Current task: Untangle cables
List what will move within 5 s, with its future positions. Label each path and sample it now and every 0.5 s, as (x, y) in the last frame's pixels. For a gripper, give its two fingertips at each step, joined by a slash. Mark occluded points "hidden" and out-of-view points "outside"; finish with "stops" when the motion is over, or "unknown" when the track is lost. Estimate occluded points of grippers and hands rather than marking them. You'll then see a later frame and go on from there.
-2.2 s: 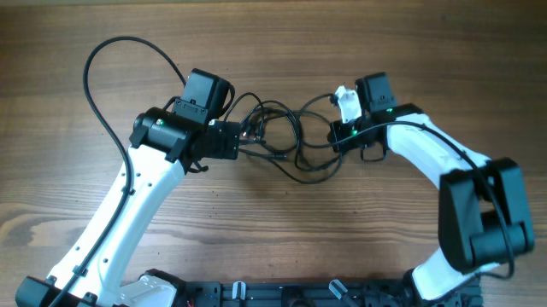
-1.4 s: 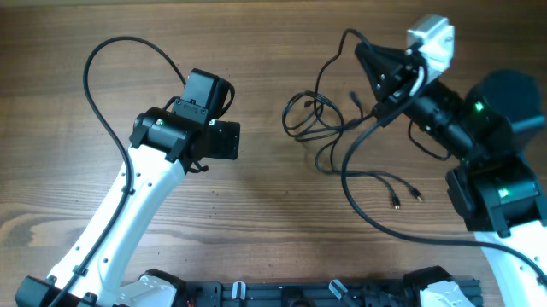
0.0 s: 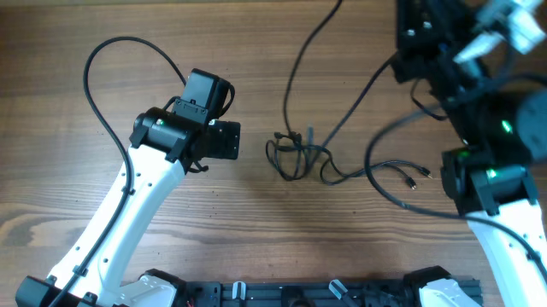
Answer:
thick black cable: (329, 90) (314, 90) (313, 90) (318, 98) (314, 118) (308, 127) (308, 123) (308, 120) (301, 116) (304, 109) (307, 94)
thin black cable: (329, 162) (326, 157) (327, 155) (331, 153) (333, 149) (330, 155) (326, 171) (321, 186) (314, 185) (312, 180) (312, 166)
black cable with silver plug: (332, 164) (328, 159) (329, 156) (333, 153) (334, 150) (332, 157) (328, 173) (324, 189) (316, 190) (315, 188) (311, 176)
robot's right gripper: outside (339, 19)/(339, 19) outside outside (324, 14)/(324, 14) (265, 92)/(265, 92) (268, 99)/(268, 98) (336, 18)/(336, 18) (335, 8)/(335, 8) (333, 10)/(333, 10) outside

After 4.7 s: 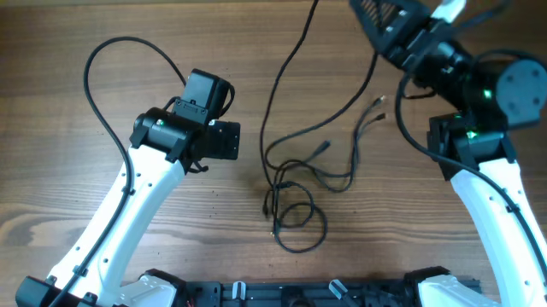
thick black cable: (306, 107) (308, 85) (306, 84) (303, 87) (306, 101) (315, 106) (323, 110) (328, 111) (333, 114) (336, 116) (337, 116)
thin black cable: (312, 179) (312, 158) (303, 147) stops
black cable with silver plug: (315, 188) (309, 169) (306, 160) stops
robot's right gripper: outside outside outside outside (330, 11)/(363, 21) (338, 29)/(374, 41) (346, 85)/(386, 94) (328, 141)/(360, 124) (320, 163)/(343, 139) (321, 176)/(338, 151) (328, 169)/(343, 147)

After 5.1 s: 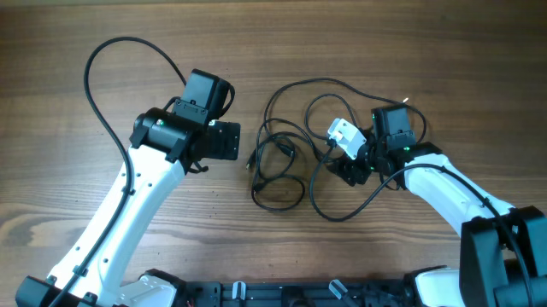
thin black cable: (303, 145) (298, 115) (291, 77) (295, 58) (297, 60) (329, 55) (457, 67) (488, 82) (519, 97) (542, 126) (540, 133)
black cable with silver plug: (306, 159) (292, 157) (273, 153) (284, 163) stops
robot's right gripper: (330, 168)/(344, 146) (336, 151)/(336, 150) (304, 57)/(304, 56) (306, 46)/(307, 46) (314, 40)/(314, 40) (338, 21)/(338, 21) (493, 13)/(494, 13) outside outside outside outside

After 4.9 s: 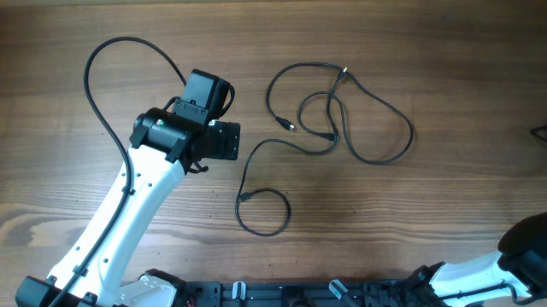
thick black cable: (338, 112) (338, 112) (338, 112) (338, 112) (338, 112) (338, 112) (338, 112) (338, 112) (335, 109) (349, 82) (371, 72)
robot's right gripper: outside (545, 90)/outside (528, 129)/outside outside (525, 93)/outside (438, 90)/(464, 110) (395, 128)/(426, 139) (396, 138)/(406, 142) (397, 143)/(398, 143) (415, 58)/(415, 58) (455, 7)/(456, 7)

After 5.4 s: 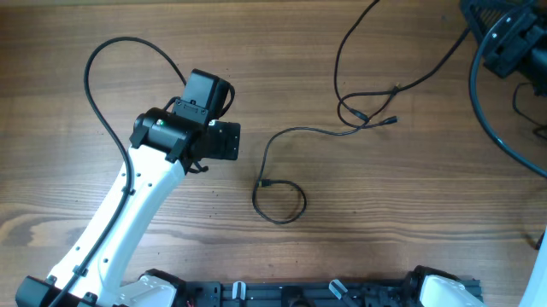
thick black cable: (389, 68) (378, 73) (368, 78) (354, 72) (339, 66) (329, 61) (330, 60) (321, 58) (301, 48) (323, 49) (395, 47)
black cable with silver plug: (308, 158) (311, 160) (314, 162) (311, 158) (306, 151) (301, 143) (302, 144) (306, 149) stops
robot's right gripper: outside (452, 30)/(453, 31) (412, 21)/(412, 21) (387, 5)/(388, 5) outside outside outside outside outside outside outside

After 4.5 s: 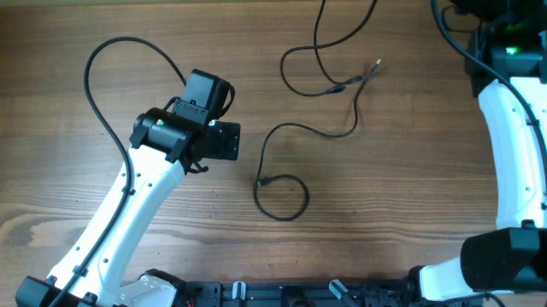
thick black cable: (323, 49) (395, 47) (475, 58) (527, 114) (532, 137) (532, 143) (534, 148) stops
robot's right gripper: outside outside outside outside outside outside (531, 42)/outside (391, 53)/(423, 75) (301, 110)/(329, 132) (276, 125)/(301, 147) (271, 133)/(283, 145)

